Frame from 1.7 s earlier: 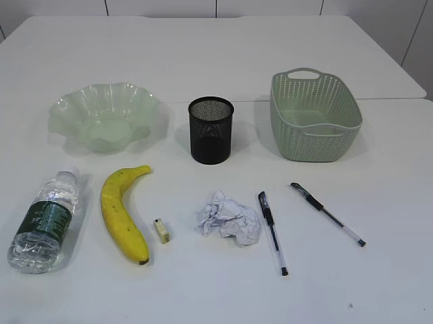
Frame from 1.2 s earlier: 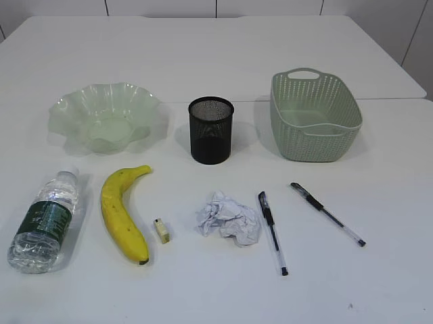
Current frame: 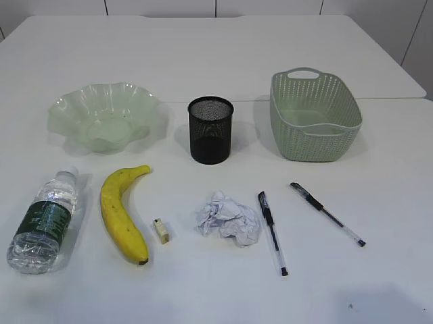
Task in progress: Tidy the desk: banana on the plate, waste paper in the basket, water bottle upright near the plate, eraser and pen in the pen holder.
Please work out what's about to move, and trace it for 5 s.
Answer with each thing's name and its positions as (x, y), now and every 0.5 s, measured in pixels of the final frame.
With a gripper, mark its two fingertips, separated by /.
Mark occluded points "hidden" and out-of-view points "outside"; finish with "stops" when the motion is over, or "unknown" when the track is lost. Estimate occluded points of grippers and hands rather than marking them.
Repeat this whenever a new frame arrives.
yellow banana: (121, 215) (121, 215) (121, 215) (121, 215) (121, 215) (121, 215) (121, 215) (121, 215) (123, 216) (126, 201) (131, 134)
robot's left gripper: outside outside outside/(5, 54) (88, 144)/(119, 139) (96, 181)/(128, 175) (96, 198)/(127, 190) (101, 203)/(131, 196) (101, 207)/(131, 201) (106, 209)/(127, 205) (108, 208)/(125, 204) (119, 132)/(135, 126)

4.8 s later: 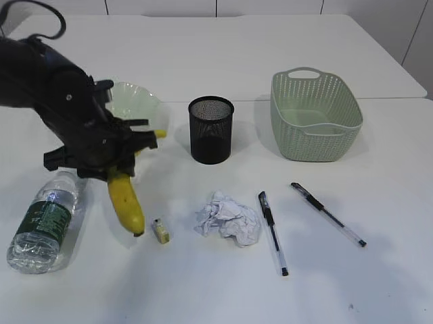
yellow banana: (128, 182) (125, 83) (102, 59) (107, 86) (104, 97) (100, 108) stops
robot's left gripper: (113, 175)/(129, 170) (104, 62)/(119, 55) (85, 57)/(95, 47) (94, 86)/(103, 76) (83, 98)/(92, 87) (84, 111)/(94, 101) (84, 114)/(98, 98) (74, 85)/(92, 70) (28, 57)/(56, 53) (8, 82)/(37, 84) outside
robot's right gripper: outside outside outside outside outside outside outside outside (421, 142)/outside (426, 159)/outside (417, 140)/outside

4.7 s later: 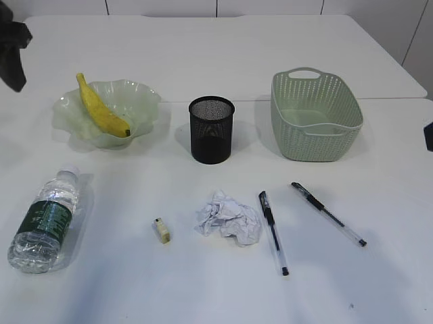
crumpled white paper: (229, 219) (229, 219) (229, 219) (229, 219) (229, 219) (229, 220) (229, 224) (232, 228) (235, 200) (277, 134) (323, 77)
robot's left gripper: outside/(15, 86) outside outside outside outside stops
robot's right gripper: outside (380, 169)/(417, 162) (300, 181)/(333, 165) (255, 199)/(284, 184) (222, 216)/(251, 196) (215, 223)/(244, 203) (218, 233)/(245, 213) (231, 229)/(238, 224) (234, 198)/(240, 193) (279, 127)/(286, 124) (330, 71)/(338, 70)

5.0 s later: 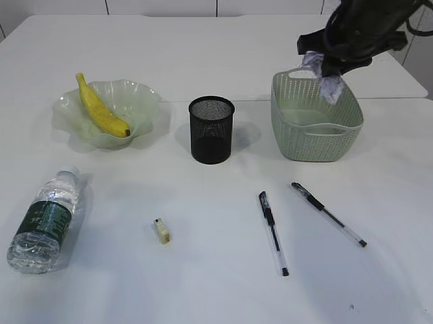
crumpled white paper: (323, 76) (320, 87) (312, 96) (297, 110) (294, 113) stops
robot's left gripper: outside outside outside outside outside outside outside/(34, 182) (23, 181)/(60, 177) (39, 188)/(75, 185) (40, 201)/(75, 199) (45, 199)/(76, 197)
robot's right gripper: (327, 73)/(335, 73) (324, 84)/(331, 84) (313, 83)/(337, 84) (319, 92)/(347, 93) (329, 101)/(356, 100) (366, 176)/(398, 170) (412, 159)/outside (416, 158)/outside (421, 157)/outside stops

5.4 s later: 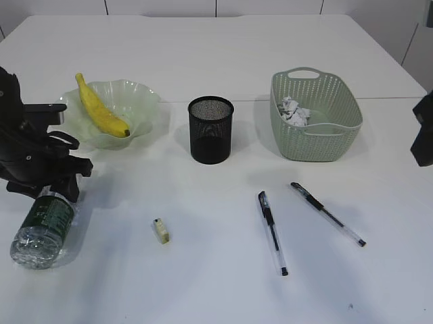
clear water bottle with green label: (48, 217) (55, 216) (35, 209) (25, 185) (32, 153) (67, 130) (112, 149) (117, 158) (123, 153) (124, 155) (121, 160)
robot's left gripper: (50, 198)/(72, 197) (57, 200)/(79, 197) (33, 184)/(56, 183) (6, 163)/(30, 163) (12, 145)/(36, 148) (62, 94)/(83, 99) (104, 130)/(121, 135) (111, 141)/(128, 145) (119, 135)/(135, 139) (115, 143)/(133, 147) (112, 148)/(132, 154)

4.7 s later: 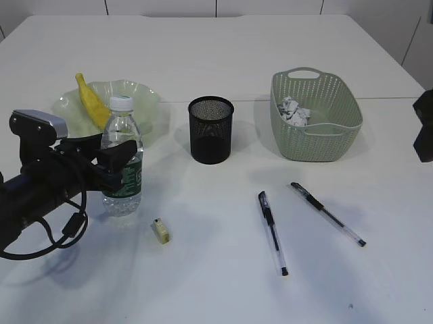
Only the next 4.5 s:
clear water bottle with green label: (122, 158) (120, 161) (116, 167) stops
robot's left gripper: (114, 146)/(132, 151) (110, 151)/(131, 158) (106, 161)/(130, 170) (99, 169)/(127, 180) (92, 143)/(123, 154) (71, 90)/(106, 103) outside/(31, 62) outside outside outside
robot's right gripper: (426, 153)/outside (426, 152)/outside (425, 152)/outside (425, 151)/outside (425, 151)/outside (424, 150)/outside (424, 150)/outside (424, 150)/outside (412, 153)/outside (371, 159)/(405, 152)

